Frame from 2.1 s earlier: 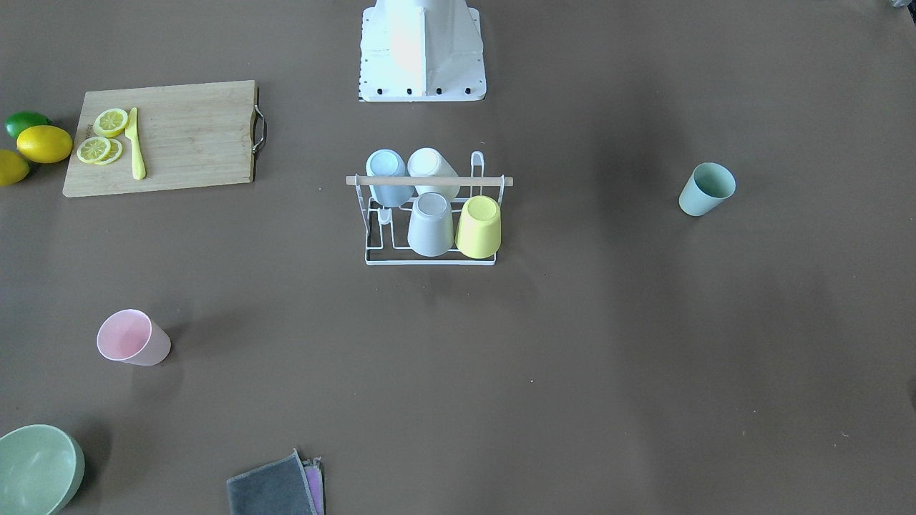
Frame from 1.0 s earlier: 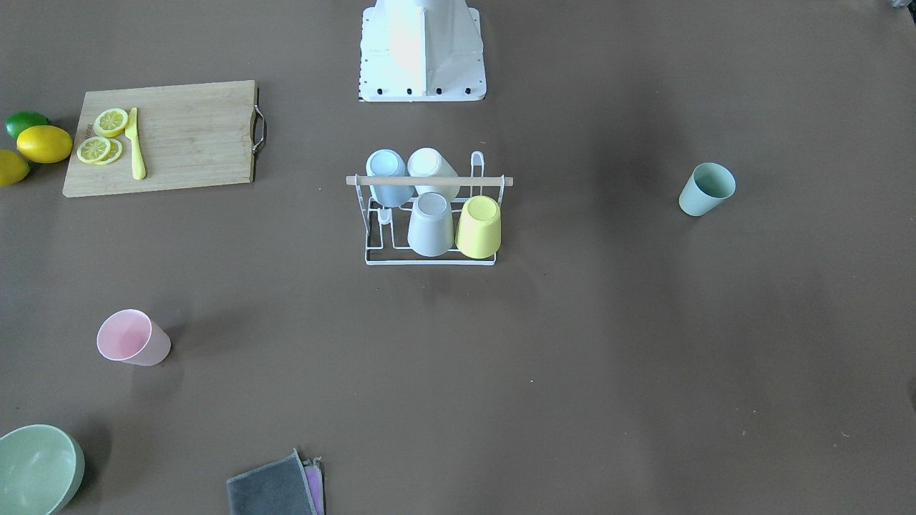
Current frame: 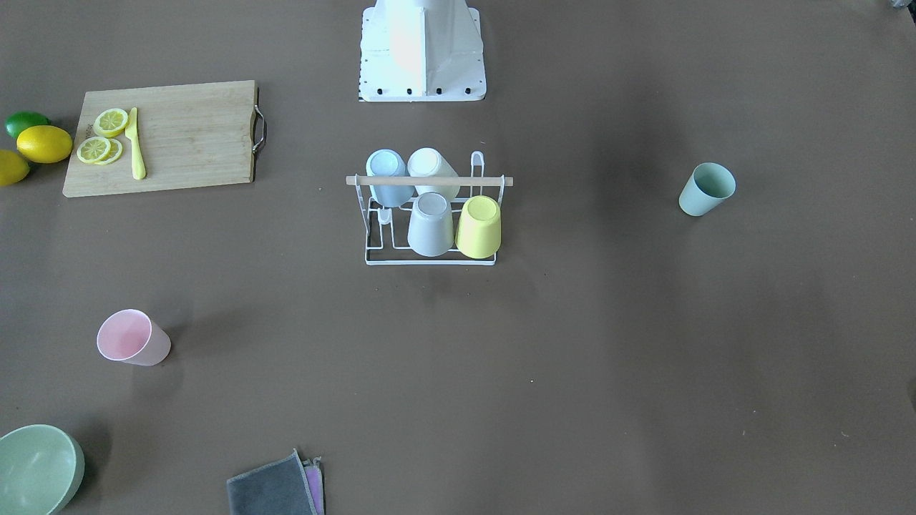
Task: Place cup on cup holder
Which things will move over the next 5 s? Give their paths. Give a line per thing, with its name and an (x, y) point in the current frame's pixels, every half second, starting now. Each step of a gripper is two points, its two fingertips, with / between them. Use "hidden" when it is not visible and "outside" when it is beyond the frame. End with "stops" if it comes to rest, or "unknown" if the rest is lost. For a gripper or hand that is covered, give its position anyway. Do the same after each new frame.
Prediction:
robot's left gripper: outside outside outside outside outside outside/(858, 209) (850, 239)/(794, 233) (806, 233)/(751, 225) (758, 221)/(707, 209) (735, 207)/(687, 195) (734, 202)/(687, 188)
robot's right gripper: outside outside outside outside outside outside outside outside outside (54, 429)/outside (131, 429)/(62, 454)

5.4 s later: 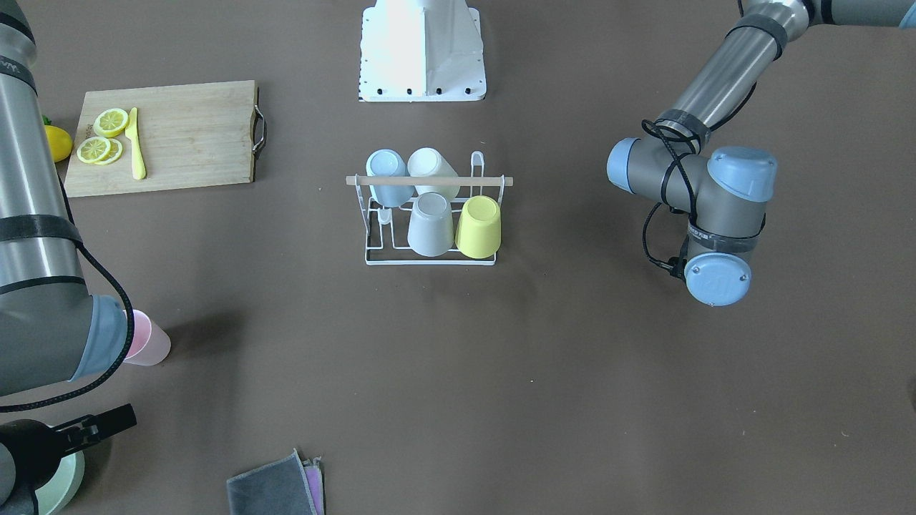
mint green cup: hidden hidden hidden hidden hidden hidden hidden hidden (664, 233) (629, 210) (589, 177)
robot's left gripper: (738, 202)/(691, 188) (729, 200)/(683, 186) (727, 199)/(683, 185) (725, 197)/(682, 183) (722, 196)/(683, 182) (720, 194)/(685, 182) (727, 199)/(694, 188) (723, 222)/(688, 206) (680, 245)/(643, 227) (639, 228)/(604, 203) (603, 200)/(568, 171)
robot's right gripper: (131, 415)/(63, 441) (137, 399)/(69, 422) (167, 376)/(104, 401) (177, 359)/(118, 386) (174, 349)/(118, 376) (182, 343)/(127, 371) (189, 342)/(135, 371) (178, 341)/(124, 373) (177, 337)/(126, 373) (172, 335)/(125, 374) (170, 332)/(124, 372)

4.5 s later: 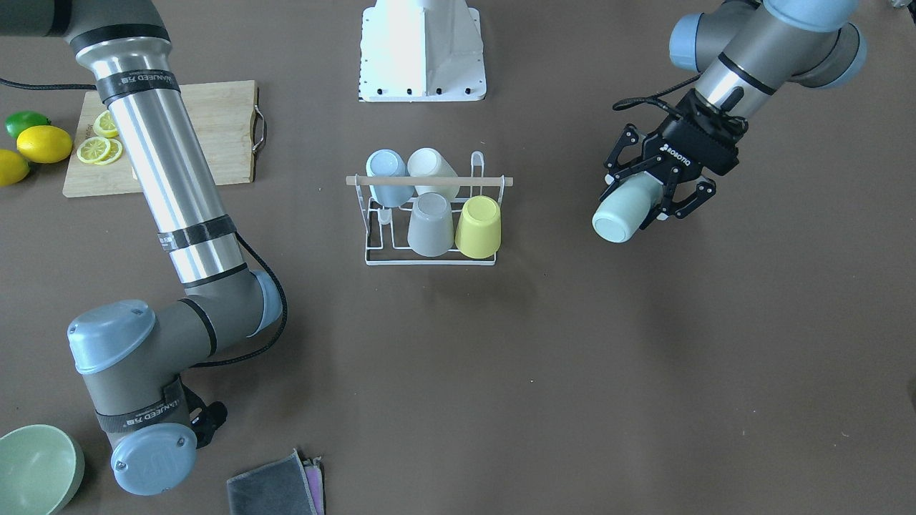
mint green cup: (627, 209) (587, 175) (547, 142) (519, 126) (502, 128) (486, 129) (483, 132) (481, 135) (479, 140) (478, 145) (477, 150)
pink cup: hidden hidden (133, 338) (133, 338) (133, 338) (133, 338) hidden hidden hidden hidden (61, 376)
robot's left gripper: (638, 227)/(602, 201) (600, 199)/(565, 169) (554, 157)/(518, 131) (530, 130)/(493, 110) (521, 128)/(481, 112) (506, 140)/(466, 127) (501, 141)/(461, 128) (500, 146)/(460, 132) (498, 150)/(459, 137) (497, 156)/(458, 142) (494, 164)/(455, 150)
robot's right gripper: (172, 335)/(125, 374) (170, 332)/(123, 372) (172, 329)/(126, 369) (167, 326)/(121, 367) (165, 325)/(120, 367) (160, 329)/(127, 360) (128, 336)/(92, 370) (83, 381)/(38, 424) (75, 433)/(18, 483) (76, 421)/(15, 468) (89, 352)/(32, 388)

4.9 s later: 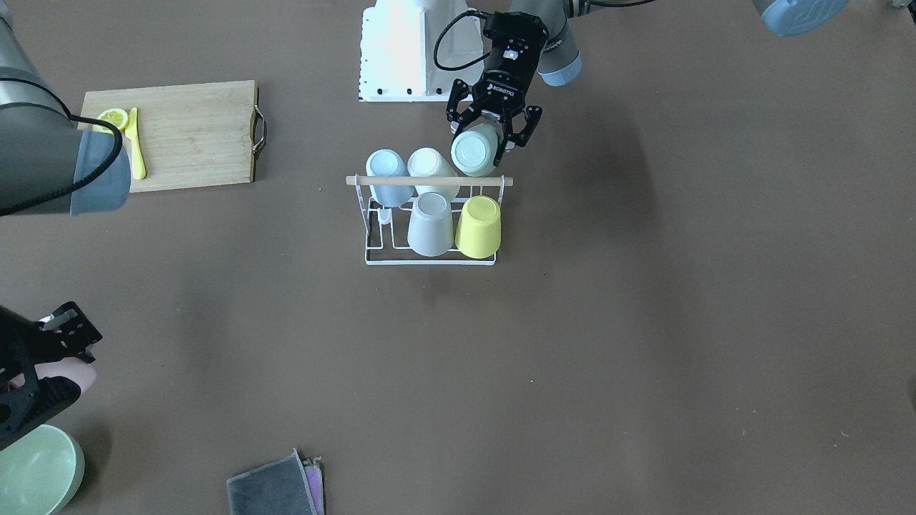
mint green cup: (477, 149) (477, 155) (477, 162) stops
pink cup: (56, 378) (96, 365) (136, 353) (177, 341) (232, 313) (286, 286) (324, 253) (359, 224) (369, 223) (379, 222) (389, 221)
robot's left gripper: (494, 163)/(455, 149) (492, 165)/(454, 151) (502, 165)/(450, 146) (504, 165)/(451, 146) (521, 126)/(462, 99) (571, 166)/(507, 145) (655, 241)/(590, 216) (816, 228)/(755, 219) outside/(910, 194) outside outside
robot's right gripper: (86, 359)/(28, 396) (110, 350)/(54, 382) (159, 355)/(106, 390) (219, 331)/(172, 371) (263, 302)/(222, 346) (319, 269)/(285, 316) (368, 218)/(343, 267) (389, 194)/(369, 242) (394, 183)/(377, 230) (397, 190)/(380, 235) (409, 214)/(392, 256)

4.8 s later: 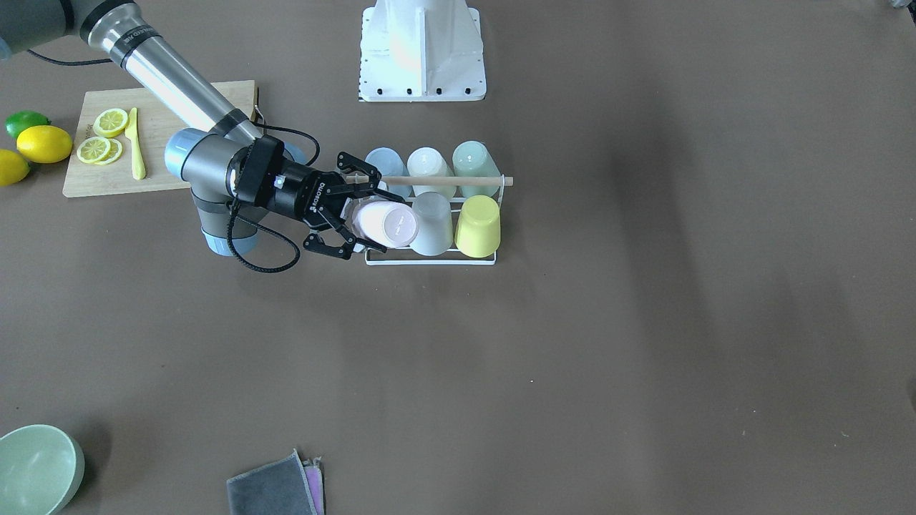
pink cup: (385, 222) (395, 221) (399, 218) (394, 212) (389, 207) (385, 202) (384, 202) (383, 202) (382, 202) (382, 210) (382, 217)
robot's right gripper: (405, 205)/(388, 248) (415, 212)/(398, 255) (421, 196)/(405, 240) (414, 192)/(399, 236) (407, 183)/(394, 226) (405, 183)/(391, 226) (404, 184)/(390, 226) (402, 184)/(389, 226) (402, 183)/(389, 225) (402, 183)/(389, 225) (395, 174)/(377, 230)

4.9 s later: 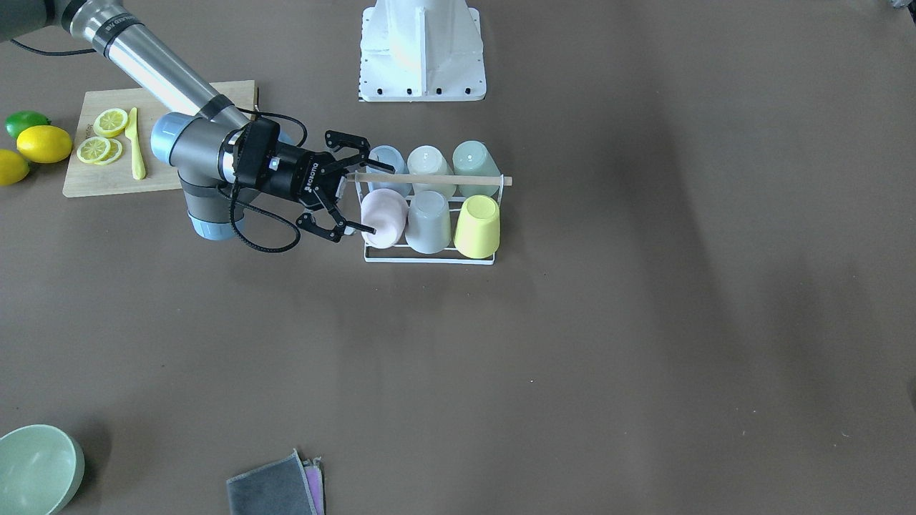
robot's right gripper: (397, 175)/(379, 228) (390, 174)/(370, 233) (359, 208)/(327, 272) (307, 313)/(251, 372) (281, 373)/(215, 416) (239, 294)/(173, 329) (187, 241)/(118, 261) (118, 250)/(54, 250) (8, 249)/outside outside outside

